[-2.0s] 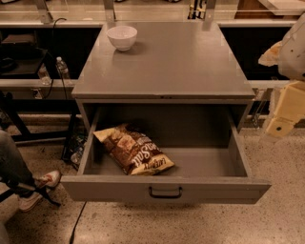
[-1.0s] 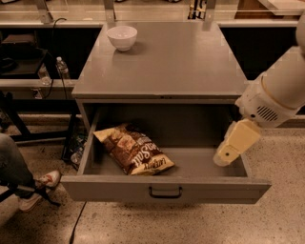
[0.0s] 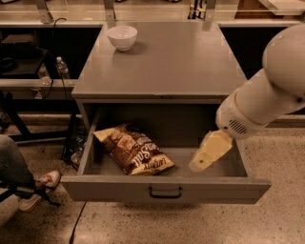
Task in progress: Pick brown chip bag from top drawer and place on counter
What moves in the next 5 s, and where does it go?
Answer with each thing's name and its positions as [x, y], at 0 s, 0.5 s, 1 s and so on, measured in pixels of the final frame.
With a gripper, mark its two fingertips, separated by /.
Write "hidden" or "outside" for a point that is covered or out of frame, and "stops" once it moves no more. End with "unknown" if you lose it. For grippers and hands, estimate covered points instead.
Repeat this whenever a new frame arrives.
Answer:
brown chip bag: [134, 150] [134, 150] [134, 150] [134, 150] [134, 150] [134, 150] [134, 150] [133, 150] [131, 149] [137, 144] [143, 139]
robot gripper: [193, 168]/[196, 154] [156, 172]/[160, 159] [143, 173]/[147, 159] [133, 170]/[139, 152] [125, 165]/[132, 146] [124, 163]/[131, 145] [124, 161]/[132, 144] [126, 156]/[130, 149] [127, 153]/[131, 147] [134, 147]/[138, 141] [141, 141]/[145, 135]

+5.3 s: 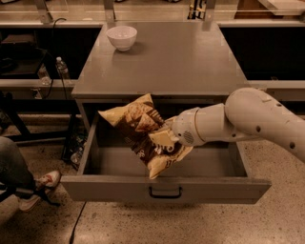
brown chip bag: [147, 135] [152, 116] [160, 81] [159, 78] [164, 60] [167, 43] [170, 39] [171, 41] [170, 44] stops
robot gripper: [146, 137]/[149, 131] [153, 120]/[156, 114] [161, 88]/[164, 82] [160, 84]/[163, 78] [163, 65]/[166, 59] [166, 48]/[168, 43] [168, 43]/[171, 38] [168, 45]/[171, 37] [162, 52]/[168, 35] [169, 49]/[176, 34] [186, 41]/[193, 30]

